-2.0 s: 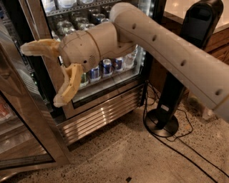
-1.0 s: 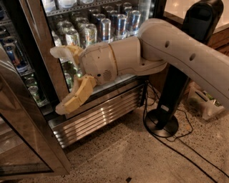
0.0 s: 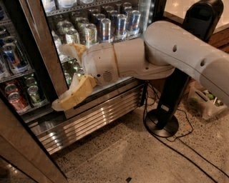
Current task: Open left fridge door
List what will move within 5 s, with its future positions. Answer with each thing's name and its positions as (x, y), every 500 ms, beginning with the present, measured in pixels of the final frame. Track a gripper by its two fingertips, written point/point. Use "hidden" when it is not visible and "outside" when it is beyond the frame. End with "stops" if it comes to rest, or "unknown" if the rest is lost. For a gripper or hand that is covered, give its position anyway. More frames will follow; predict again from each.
steel-framed glass fridge door: (22, 153) (21, 155) (21, 157) (21, 158) (20, 160) (19, 162) (19, 164) (18, 166) (17, 168) (15, 170) (13, 173)
robot gripper with yellow fingers: (60, 48)/(53, 106) (60, 46)/(47, 105) (57, 44)/(35, 103) (52, 41)/(28, 100) (41, 37)/(15, 95) (29, 36)/(4, 98) (14, 36)/(0, 101) (2, 36)/(0, 105) (0, 38)/(0, 108) (0, 42)/(0, 115) (0, 45)/(0, 120)

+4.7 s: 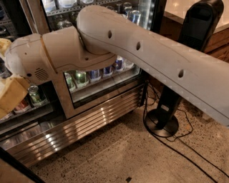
robot gripper with yellow fingers: (0, 44)/(0, 117) (0, 45)/(0, 121) (0, 43)/(0, 122) (0, 41)/(0, 123) (0, 43)/(0, 125) (0, 46)/(0, 126) (0, 45)/(0, 125) (6, 41)/(0, 122) (23, 35)/(0, 117) (22, 35)/(0, 113) (21, 36)/(0, 105)

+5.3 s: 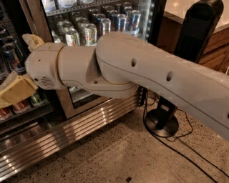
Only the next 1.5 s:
robot gripper with yellow fingers: (23, 36)/(0, 102) (24, 34)/(0, 99) (25, 33)/(0, 94) (31, 31)/(0, 86)

